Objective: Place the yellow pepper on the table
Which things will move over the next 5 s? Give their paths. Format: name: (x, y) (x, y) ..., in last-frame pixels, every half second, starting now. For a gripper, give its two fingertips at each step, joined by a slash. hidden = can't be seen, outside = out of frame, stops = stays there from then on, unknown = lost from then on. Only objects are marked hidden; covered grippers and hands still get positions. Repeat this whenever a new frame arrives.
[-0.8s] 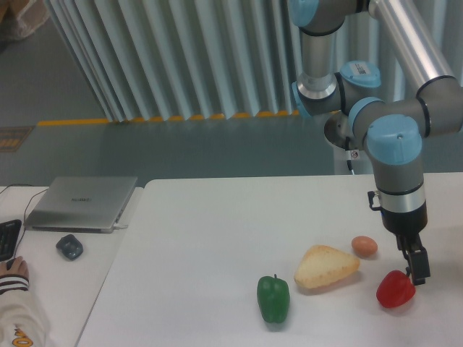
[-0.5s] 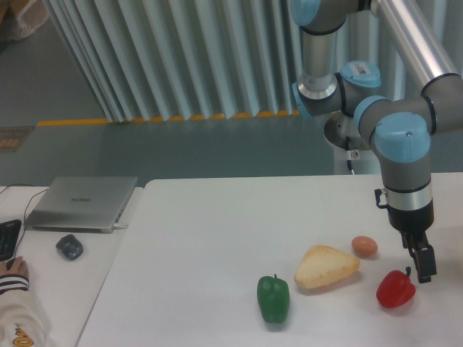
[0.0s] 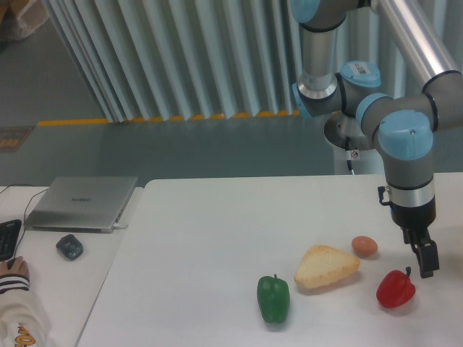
gripper: (428, 273)/(411, 242) (442, 271)/(420, 242) outside/(460, 235) outside outside outside outside outside outside outside outside

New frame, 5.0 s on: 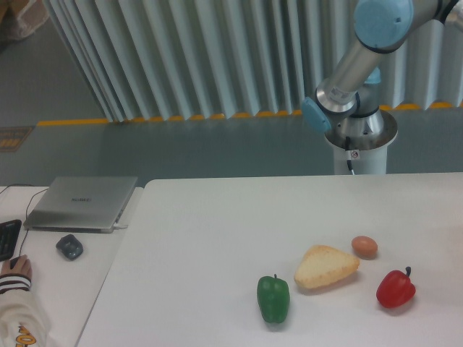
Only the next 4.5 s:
yellow bell pepper: hidden hidden hidden hidden hidden hidden (454, 239) (436, 247) (420, 256) (418, 258)
gripper: outside outside outside outside outside outside outside/(445, 230) (443, 252)/(425, 234) (429, 264)/(412, 245) (437, 267)/(409, 239)

